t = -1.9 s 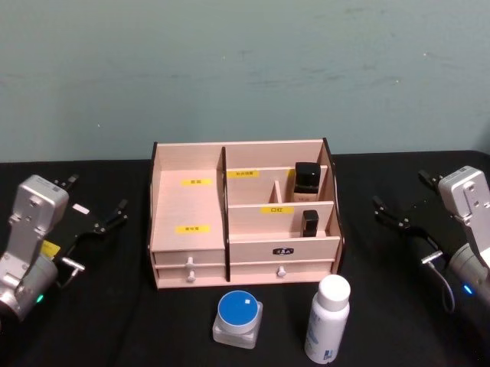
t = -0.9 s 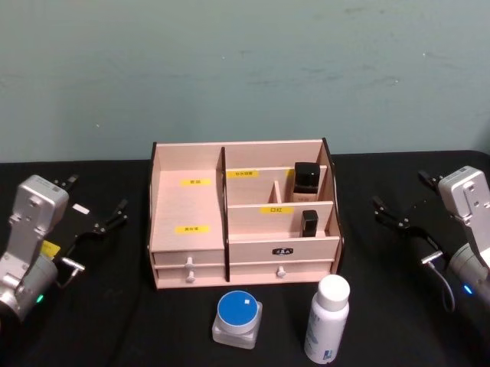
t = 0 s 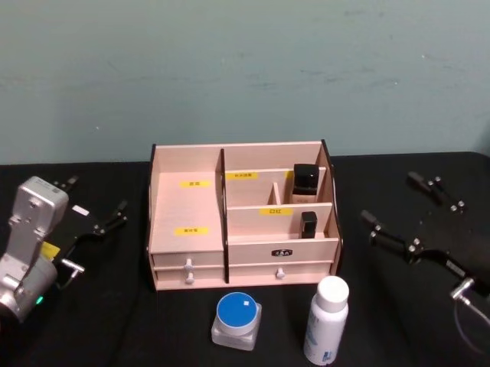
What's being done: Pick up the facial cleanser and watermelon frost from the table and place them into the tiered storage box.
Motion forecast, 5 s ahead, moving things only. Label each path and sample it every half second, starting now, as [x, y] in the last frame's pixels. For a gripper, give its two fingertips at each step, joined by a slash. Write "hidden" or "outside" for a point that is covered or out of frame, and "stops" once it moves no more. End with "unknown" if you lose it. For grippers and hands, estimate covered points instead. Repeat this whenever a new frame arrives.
white plastic bottle: [328, 320] [328, 320] [328, 320] [328, 320] [328, 320] [328, 320] [328, 320] [327, 323] [324, 302] [316, 255] [299, 192]
robot's right gripper: [369, 212]/[413, 175] [327, 257]/[366, 212] [323, 285]/[360, 240] [321, 307]/[356, 264] [314, 321]/[348, 279] [309, 326]/[341, 285] [306, 325]/[338, 286] [312, 316]/[331, 292] [313, 313]/[332, 288] [299, 253]/[321, 227] [284, 174]/[309, 155]

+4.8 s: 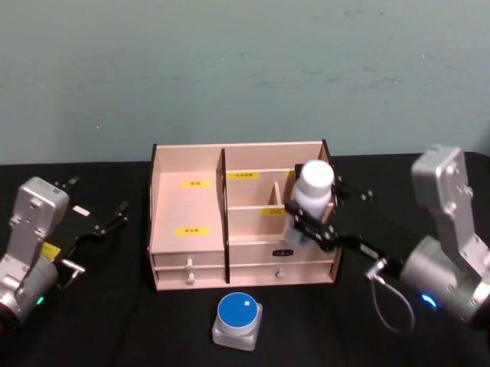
white plastic bottle: [309, 203] [284, 175] [266, 159] [260, 163] [257, 166] [259, 170] [261, 178] stops
robot's right gripper: [293, 200]/[317, 178] [266, 157]/[291, 139] [251, 151]/[274, 133] [246, 155]/[269, 138] [243, 157]/[265, 139] [246, 163]/[268, 146] [241, 167]/[274, 142] [250, 149]/[288, 118] [253, 183]/[290, 142] [236, 286]/[265, 240] [229, 333]/[254, 286]

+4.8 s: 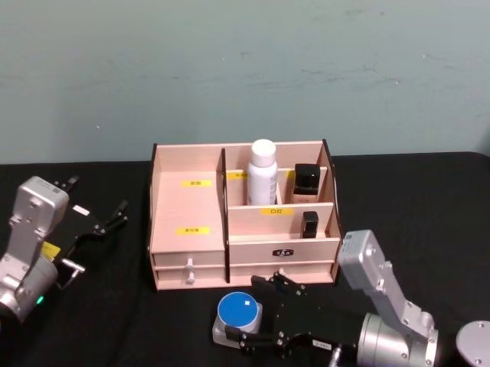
clear jar with blue lid: [237, 320] [237, 320] [237, 320] [237, 320] [237, 320] [237, 320] [237, 320] [226, 298] [214, 275] [196, 224] [190, 208]
robot's right gripper: [231, 325]/[256, 278] [229, 330]/[255, 285] [233, 320]/[259, 278] [226, 320]/[252, 279] [217, 322]/[243, 281] [214, 325]/[239, 284] [217, 318]/[236, 288] [218, 318]/[237, 288] [197, 281]/[217, 250] [173, 209]/[197, 181] [167, 198]/[191, 173]

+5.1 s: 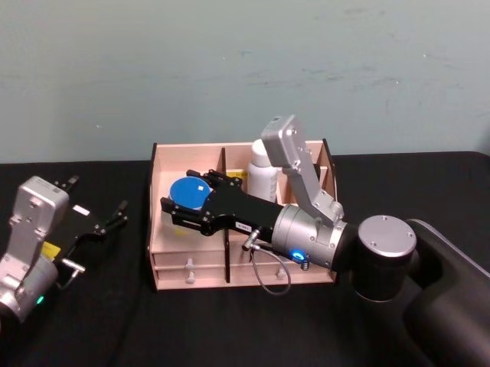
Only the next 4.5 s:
clear jar with blue lid: [189, 206] [189, 212] [190, 218] stops
robot's right gripper: [167, 198]/[191, 173] [169, 209]/[192, 184] [168, 210]/[192, 185] [167, 212]/[199, 179] [162, 210]/[194, 175] [159, 205]/[194, 166] [212, 192]/[253, 156] [302, 179]/[349, 155] [361, 195]/[412, 180] [363, 199]/[414, 185]

